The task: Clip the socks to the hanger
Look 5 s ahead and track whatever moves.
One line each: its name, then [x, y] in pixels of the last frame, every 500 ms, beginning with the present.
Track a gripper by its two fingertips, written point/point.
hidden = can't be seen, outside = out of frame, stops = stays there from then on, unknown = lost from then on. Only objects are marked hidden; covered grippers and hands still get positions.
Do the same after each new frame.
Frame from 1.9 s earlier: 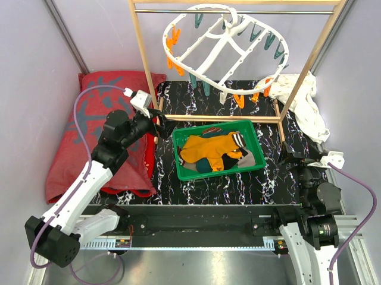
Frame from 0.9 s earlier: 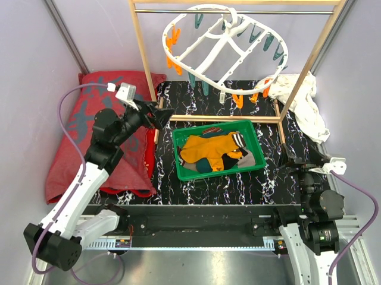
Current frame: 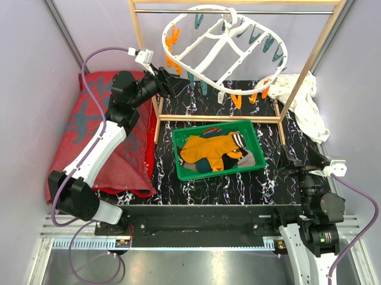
robot's left gripper: [180, 77]/[190, 80] [186, 73]/[195, 76] [187, 73]/[196, 76] [189, 72]/[197, 76] [190, 76]/[197, 80] [190, 75]/[196, 78] [191, 70]/[195, 72] [192, 74]/[195, 75] [186, 75]/[190, 76] [188, 77]/[192, 79] [194, 82]/[198, 83]
robot's right gripper: [284, 144]/[308, 145] [284, 144]/[308, 145] [283, 144]/[308, 145] [284, 144]/[308, 145] [284, 144]/[308, 145] [284, 144]/[308, 145] [284, 144]/[308, 145] [281, 144]/[304, 144] [254, 139]/[272, 142] [240, 142]/[254, 151] [240, 138]/[249, 146]

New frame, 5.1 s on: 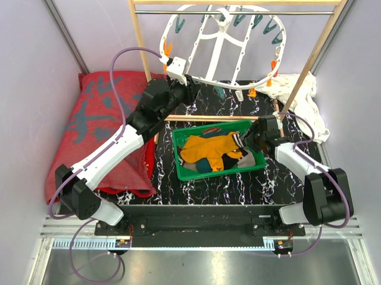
mustard sock with striped cuff: [211, 146] [211, 146] [211, 145] [209, 144] [206, 142] [203, 138] [203, 134] [202, 130] [202, 128] stops
robot's left gripper: [196, 83]/[200, 84] [195, 82]/[199, 84] [195, 83]/[199, 84] [196, 83]/[200, 84] [200, 85]/[204, 86] [203, 84]/[207, 85] stops
robot's right gripper: [241, 137]/[248, 144] [239, 138]/[244, 144] [241, 135]/[241, 135] [236, 128]/[236, 128] [222, 126]/[222, 126] [211, 115]/[211, 115] [211, 108]/[211, 108] [210, 104]/[210, 104] [211, 102]/[211, 102] stops

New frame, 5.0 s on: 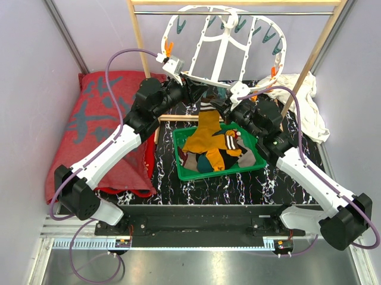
white round clip hanger: [224, 48] [224, 48] [224, 48] [223, 48] [220, 47] [221, 47] [222, 48] [220, 50] [219, 50] [218, 50] [214, 49]
mustard sock with striped cuff: [203, 126] [205, 126] [204, 126] [202, 123] [200, 122] [201, 122] [196, 119] [197, 121] [195, 119] [189, 117] [187, 119]
robot's left gripper: [205, 85]/[208, 87] [205, 86]/[208, 87] [200, 87]/[213, 92] [198, 88]/[211, 92] [193, 86]/[207, 92] [193, 86]/[207, 92] [192, 87]/[206, 92] [193, 85]/[207, 93] [202, 88]/[214, 93] [204, 84]/[215, 88] [211, 86]/[213, 86]
robot's right gripper: [212, 101]/[212, 101] [212, 96]/[212, 96] [212, 96]/[212, 96] [215, 98]/[219, 95] [221, 100]/[228, 95] [214, 99]/[222, 93] [217, 94]/[217, 94] [215, 95]/[215, 95] stops

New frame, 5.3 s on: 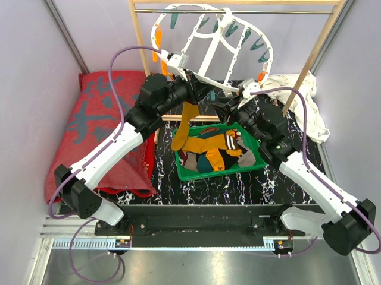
white round clip hanger: [213, 49] [215, 49] [218, 49] [220, 49] [220, 49] [220, 49] [230, 51] [249, 56] [238, 53] [229, 51] [228, 50]
mustard sock with striped cuff: [185, 121] [190, 119] [195, 119] [195, 117] [195, 115] [199, 116] [194, 115] [205, 112] [202, 115] [198, 117] [197, 118]
mustard sock with striped cuff: [211, 143] [211, 143] [211, 143] [210, 143] [209, 143] [208, 143] [206, 146] [210, 150] [212, 146] [213, 141] [213, 132]
robot's right gripper: [212, 103]/[219, 99] [226, 132]/[236, 129] [233, 141]/[241, 144] [232, 141]/[238, 144] [233, 143]/[233, 143] [230, 136]/[230, 136] [226, 134]/[226, 134] [227, 145]/[227, 145] [226, 148]/[226, 148] [223, 123]/[223, 123] [220, 112]/[220, 112]

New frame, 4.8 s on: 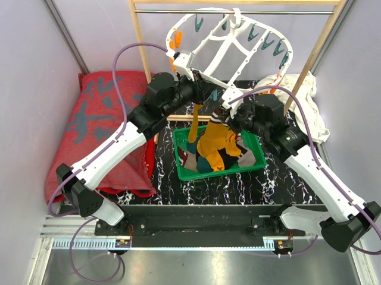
mustard sock with striped cuff: [195, 117] [199, 119] [196, 118] [197, 119] [196, 119] [196, 119] [199, 119] [201, 119] [200, 119] [202, 119] [203, 116]
mustard sock with striped cuff: [213, 134] [213, 129] [212, 127] [211, 127] [209, 126] [211, 126] [213, 125] [214, 118] [221, 115] [220, 121] [219, 118]
robot's left gripper: [214, 84]/[216, 85] [215, 85]/[217, 86] [215, 86]/[216, 86] [214, 86]/[216, 86] [215, 86]/[217, 87] [214, 86]/[216, 87] [210, 86]/[218, 89] [205, 85]/[221, 91] [202, 84]/[218, 89] [202, 83]/[217, 88] [201, 81]/[216, 86]
robot's right gripper: [220, 116]/[220, 116] [218, 111]/[218, 111] [218, 107]/[218, 107] [216, 108]/[216, 108] [215, 107]/[215, 107] [217, 104]/[217, 104] [218, 99]/[218, 99] [216, 104]/[223, 96] [229, 105]/[240, 98] [234, 94]/[245, 90] [235, 94]/[241, 91]

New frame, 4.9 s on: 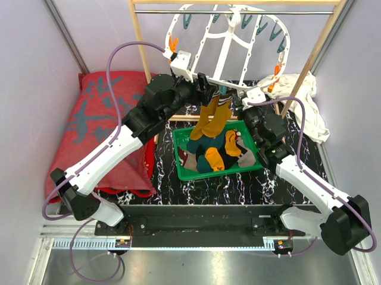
mustard sock with striped cuff: [204, 116] [201, 119] [197, 119] [195, 120] [194, 121] [196, 118] [195, 118] [195, 116] [193, 121] [195, 116] [194, 118]
mustard sock with striped cuff: [219, 118] [217, 119] [212, 121] [211, 121] [209, 122] [212, 120] [210, 118] stops
robot's left gripper: [200, 81]/[216, 86] [202, 83]/[218, 88] [215, 89]/[227, 97] [219, 90]/[232, 97] [219, 92]/[231, 96] [227, 93]/[231, 95] [225, 92]/[228, 93] [224, 91]/[227, 93] stops
robot's right gripper: [234, 93]/[241, 90] [236, 97]/[238, 96] [225, 98]/[227, 97] [223, 100]/[225, 98] [223, 101]/[225, 99] [223, 102]/[226, 100] [230, 120]/[244, 113] [234, 145]/[247, 145] [218, 155]/[225, 154] [212, 157]/[217, 156] [215, 153]/[215, 153]

